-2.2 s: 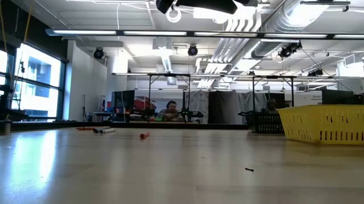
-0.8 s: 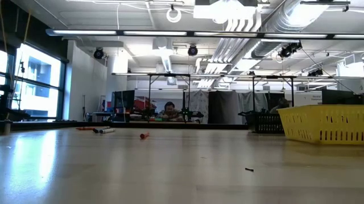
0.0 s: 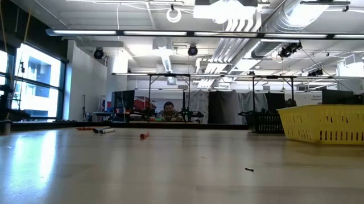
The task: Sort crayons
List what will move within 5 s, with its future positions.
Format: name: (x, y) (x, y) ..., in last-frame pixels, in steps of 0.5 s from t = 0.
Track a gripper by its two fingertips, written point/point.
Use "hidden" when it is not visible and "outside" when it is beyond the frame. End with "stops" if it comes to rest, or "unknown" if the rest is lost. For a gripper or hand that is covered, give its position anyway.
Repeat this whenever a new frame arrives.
reddish-brown crayon: hidden hidden hidden hidden hidden hidden hidden (162, 2) hidden (162, 2) (176, 1)
robot's left gripper: outside outside outside outside outside (33, 34)/(32, 34) outside outside outside outside outside
robot's right gripper: outside outside outside outside outside outside/(298, 2) outside outside outside outside outside

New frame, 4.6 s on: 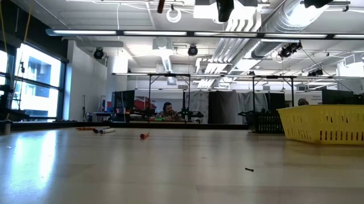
reddish-brown crayon: (162, 2) (179, 1) (189, 1) (206, 11) (290, 63) (332, 89) hidden hidden hidden hidden hidden
robot's left gripper: outside outside outside outside outside outside outside (158, 71)/(165, 67) (141, 100)/(147, 99) (121, 124)/(126, 125) (112, 123)/(117, 125)
robot's right gripper: outside outside outside outside (266, 59)/(266, 59) (309, 91)/(309, 91) (320, 98)/(319, 99) (272, 45)/(271, 51) (278, 53)/(276, 57) (282, 56)/(279, 59) (280, 57)/(277, 59)

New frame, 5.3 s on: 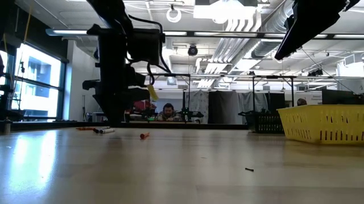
white crayon: (107, 131) (107, 131) (110, 131) (113, 131) (114, 131) (133, 105) (179, 66) (183, 59) (188, 52) (201, 35) (214, 17)
robot's left gripper: (113, 122)/(117, 124) (111, 122)/(115, 124) (106, 127)/(110, 130) (101, 137)/(106, 140) (100, 134)/(101, 134) (107, 114)/(107, 114) (176, 69)/(176, 69) (193, 44)/(193, 44) (186, 56)/(186, 56) (202, 39)/(202, 39) (214, 23)/(214, 23)
robot's right gripper: (280, 57)/(277, 59) (280, 57)/(277, 59) (280, 57)/(277, 59) (280, 57)/(278, 59) (282, 58)/(279, 60) (294, 67)/(292, 68) (277, 67)/(279, 67) (262, 94)/(267, 93) (252, 92)/(256, 91) (252, 62)/(256, 64) (234, 12)/(236, 19)

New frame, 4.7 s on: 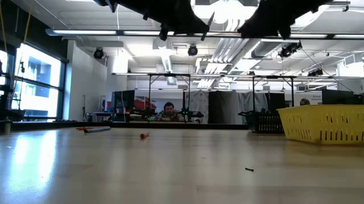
white crayon: (208, 26) (217, 10) (218, 7) (219, 3) (219, 2) (218, 3) (247, 53) (268, 93) hidden hidden hidden
robot's left gripper: (208, 33)/(208, 33) (218, 15)/(218, 15) (219, 9)/(219, 9) (220, 3)/(220, 3) (221, 2)/(221, 2) (218, 6)/(219, 4) (215, 12)/(219, 7) (215, 16)/(219, 11) (214, 15)/(219, 10) (200, 40)/(204, 38) (116, 89)/(120, 92)
robot's right gripper: (238, 32)/(242, 37) (231, 3)/(232, 11) outside/(230, 3) outside outside outside (234, 48)/(234, 48) (266, 95)/(267, 95) (267, 104)/(269, 104) (257, 97)/(262, 98) (231, 62)/(232, 66)

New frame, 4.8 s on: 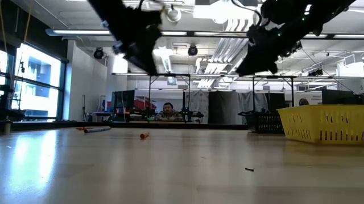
robot's left gripper: (153, 76)/(156, 77) (91, 105)/(96, 107) (92, 114)/(97, 116) (92, 117)/(97, 119) (93, 119)/(98, 121) (93, 119)/(99, 121) (92, 119)/(98, 120) (83, 130)/(90, 132) (85, 130)/(91, 132) (90, 132)/(96, 133) (91, 133)/(92, 134)
robot's right gripper: (237, 73)/(239, 76) (228, 49)/(229, 54) stops

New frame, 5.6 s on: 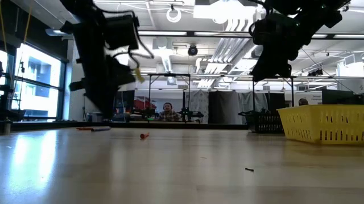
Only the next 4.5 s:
blue-gray crayon: (114, 118) (162, 67) (186, 18) hidden hidden hidden hidden hidden hidden hidden
robot's left gripper: (110, 117)/(110, 117) (167, 74)/(167, 74) (190, 10)/(190, 10) outside outside outside outside outside outside (201, 5)/outside
robot's right gripper: (252, 75)/(253, 81) (228, 35)/(228, 43) outside outside outside outside outside outside (213, 7)/(213, 7) (344, 18)/(344, 18)

